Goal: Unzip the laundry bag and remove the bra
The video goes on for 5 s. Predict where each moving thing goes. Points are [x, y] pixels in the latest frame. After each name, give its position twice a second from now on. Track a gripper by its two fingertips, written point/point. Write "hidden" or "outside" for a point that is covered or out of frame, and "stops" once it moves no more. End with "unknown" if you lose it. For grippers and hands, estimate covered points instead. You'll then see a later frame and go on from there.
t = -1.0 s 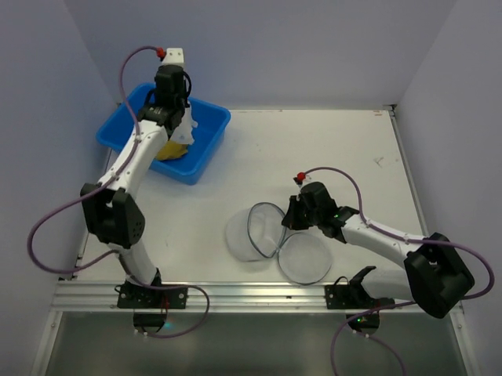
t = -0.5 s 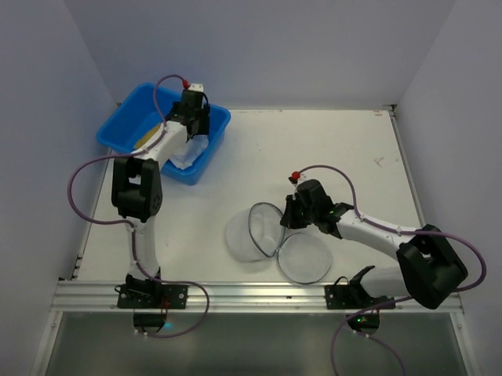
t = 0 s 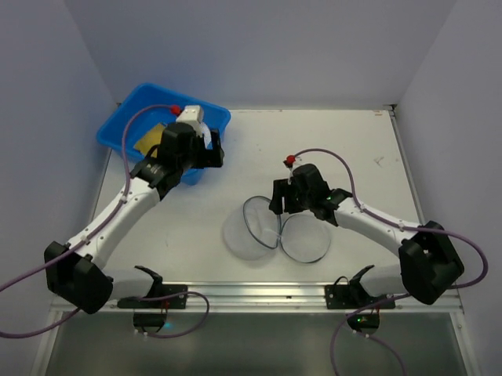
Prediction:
round white mesh laundry bag: [275, 232] [275, 232] [272, 233] [265, 230] [264, 228] [291, 216] [298, 219] [295, 226] [285, 228] [282, 225] [281, 221]
robot's left gripper: [195, 153]/[222, 154] [211, 222]/[233, 221] [223, 227]/[230, 225] [217, 225]/[218, 224] [218, 223]/[218, 222] [257, 205]/[258, 205] [277, 214]/[278, 214] [274, 220]/[275, 220] [257, 224]/[262, 222] [224, 221]/[239, 216] [212, 212]/[229, 207]
robot's right gripper: [270, 206]/[286, 203] [304, 215]/[325, 221] [308, 223]/[327, 232] [306, 229]/[323, 238] [312, 231]/[313, 231] [326, 200]/[326, 200] [297, 203]/[298, 203] [277, 225]/[277, 225] [265, 230]/[265, 230] [260, 226]/[266, 226] [252, 205]/[273, 202]

